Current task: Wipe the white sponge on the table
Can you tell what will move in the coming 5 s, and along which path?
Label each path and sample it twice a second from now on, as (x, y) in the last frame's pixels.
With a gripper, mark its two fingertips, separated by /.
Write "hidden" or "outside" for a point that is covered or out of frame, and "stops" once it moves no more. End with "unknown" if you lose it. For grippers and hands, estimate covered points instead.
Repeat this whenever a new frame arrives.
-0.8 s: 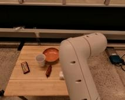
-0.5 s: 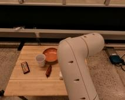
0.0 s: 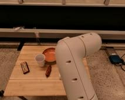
orange bowl: (51, 55) (51, 55) (51, 55) (51, 55) (51, 55) (50, 54) (49, 54) (49, 54) stops
robot gripper: (65, 65)/(73, 63) (62, 64)/(71, 63) (61, 64)/(70, 62) (60, 63)/(68, 62) (59, 63)/(67, 61) (58, 63)/(66, 61) (57, 63)/(66, 61) (57, 63)/(66, 61) (57, 63)/(65, 62) stops

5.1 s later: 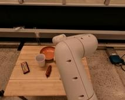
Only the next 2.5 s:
robot gripper: (56, 63)/(65, 62) (57, 63)/(66, 61) (57, 63)/(66, 61) (58, 62)/(66, 61) (57, 64)/(65, 62) (56, 68)/(65, 66)

